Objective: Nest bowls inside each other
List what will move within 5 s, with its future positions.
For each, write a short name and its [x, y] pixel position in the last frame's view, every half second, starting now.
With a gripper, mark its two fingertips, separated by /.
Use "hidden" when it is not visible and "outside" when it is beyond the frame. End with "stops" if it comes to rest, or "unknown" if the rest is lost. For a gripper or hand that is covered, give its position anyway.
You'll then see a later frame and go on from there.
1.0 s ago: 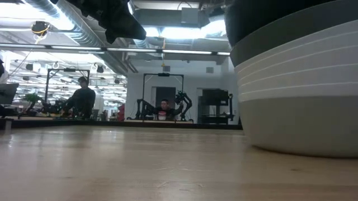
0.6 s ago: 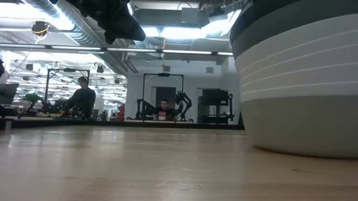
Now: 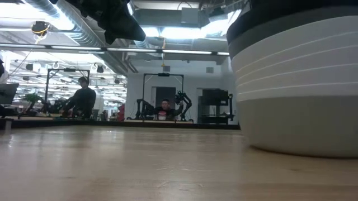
robot's left gripper: [145, 39]/[146, 36] [145, 39]/[146, 36] [144, 37]/[145, 35] [120, 24]/[121, 21] [117, 29]/[117, 27] [115, 35]/[116, 33] [114, 55]/[115, 53] stops
robot's right gripper: [277, 52]/[278, 58] [269, 14]/[268, 26] outside/[277, 1] [279, 9]/[278, 17] [286, 29]/[284, 37] [284, 38]/[285, 45] [284, 42]/[286, 48] stops

